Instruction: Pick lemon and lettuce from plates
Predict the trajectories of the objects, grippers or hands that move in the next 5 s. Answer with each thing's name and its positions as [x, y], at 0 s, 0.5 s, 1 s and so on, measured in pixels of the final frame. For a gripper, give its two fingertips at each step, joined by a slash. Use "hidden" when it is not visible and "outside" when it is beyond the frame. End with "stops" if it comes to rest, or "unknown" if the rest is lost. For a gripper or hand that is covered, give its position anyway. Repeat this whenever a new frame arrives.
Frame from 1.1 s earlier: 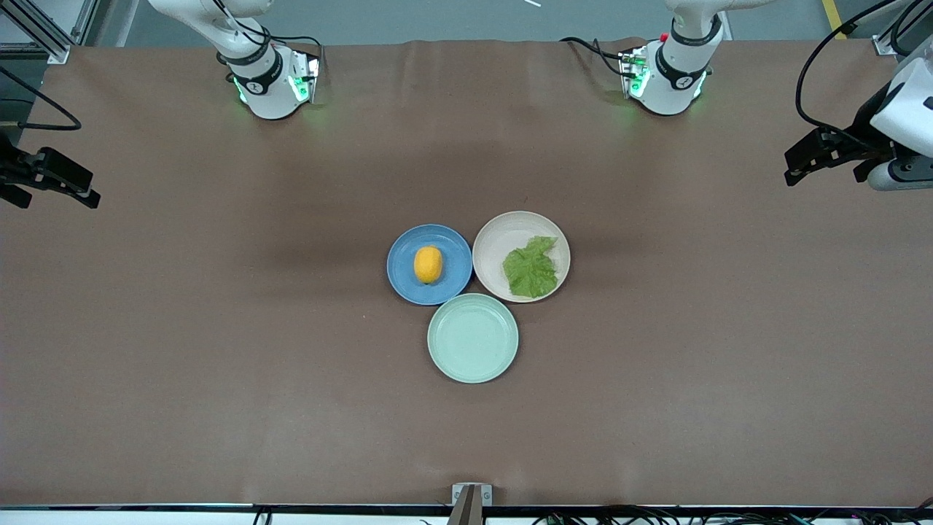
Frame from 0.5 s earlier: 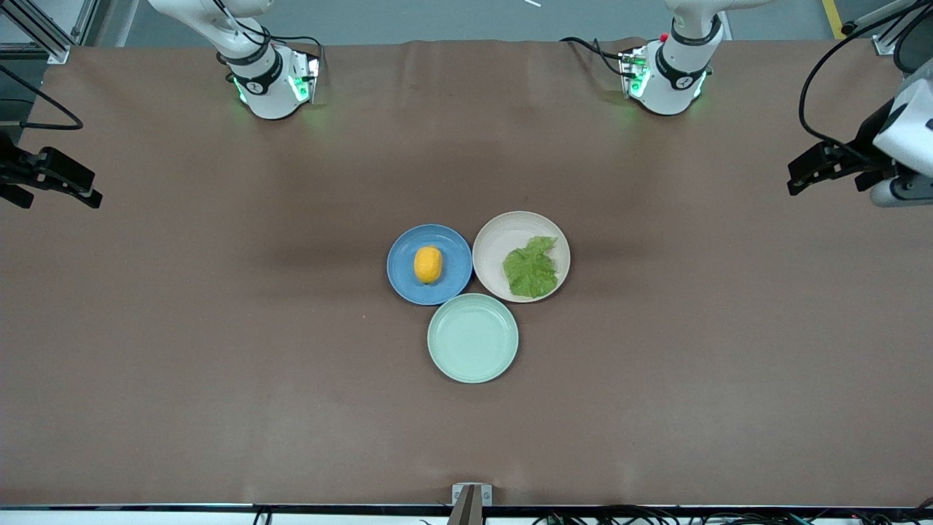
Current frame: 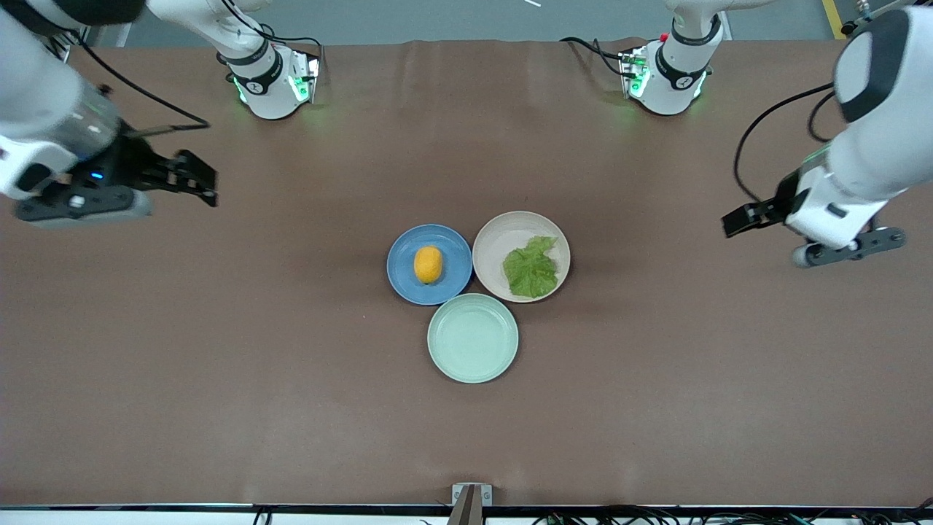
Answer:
yellow lemon: [427, 264] [427, 264] [427, 264] [427, 264] [427, 264] [427, 264] [427, 264] [380, 270] [292, 281] [203, 293] [171, 300]
green lettuce leaf: [531, 267] [531, 267] [531, 267] [531, 267] [530, 266] [526, 260] [550, 265] [586, 278] [628, 295] [669, 311] [687, 318]
robot's left gripper: [729, 232]/[780, 220] [649, 256]/[685, 233] [573, 272]/[597, 241] [541, 278]/[557, 245] [536, 274]/[549, 247] [536, 266]/[539, 259] [542, 268]/[542, 267] [629, 296]/[630, 295] [701, 312]/[702, 311] [706, 327]/[714, 314] [754, 331]/[785, 300]
robot's right gripper: [153, 209]/[213, 201] [262, 228]/[317, 219] [364, 236]/[412, 230] [391, 262]/[432, 259] [402, 261]/[440, 258] [412, 265]/[448, 262] [417, 267]/[441, 265] [397, 256]/[423, 255] [243, 252]/[275, 250] [151, 293]/[178, 291] [158, 304]/[183, 304]

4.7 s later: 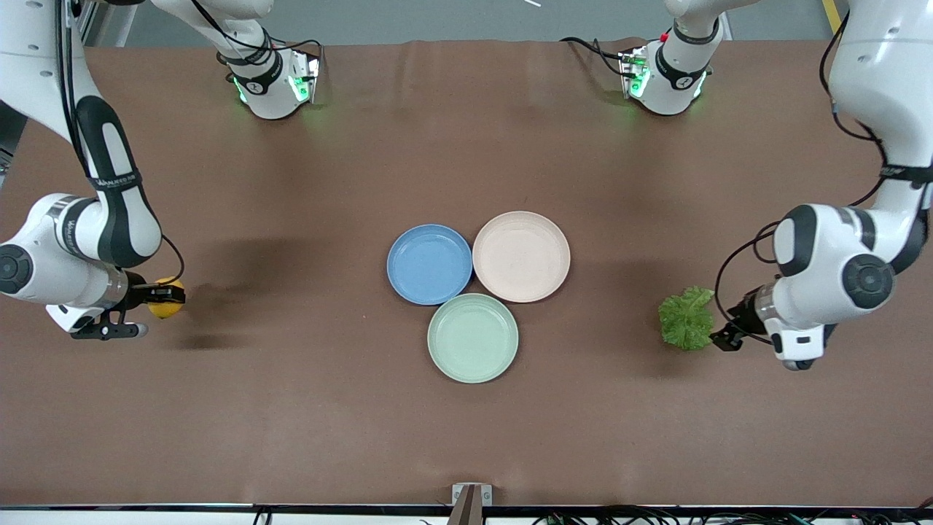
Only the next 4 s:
robot's left gripper: [716, 337]/[731, 315] [775, 319]/[813, 290] [816, 243]/[873, 223] [811, 198]/[870, 185] [802, 177]/[861, 166] [805, 173]/[864, 163] [798, 174]/[856, 164] [784, 173]/[844, 165] [788, 173]/[849, 164]
robot's right gripper: [155, 299]/[180, 299] [163, 304]/[188, 304] [165, 303]/[191, 302] [121, 276]/[164, 274] [116, 209]/[166, 206] [73, 194]/[132, 192] [36, 212]/[99, 211] stops

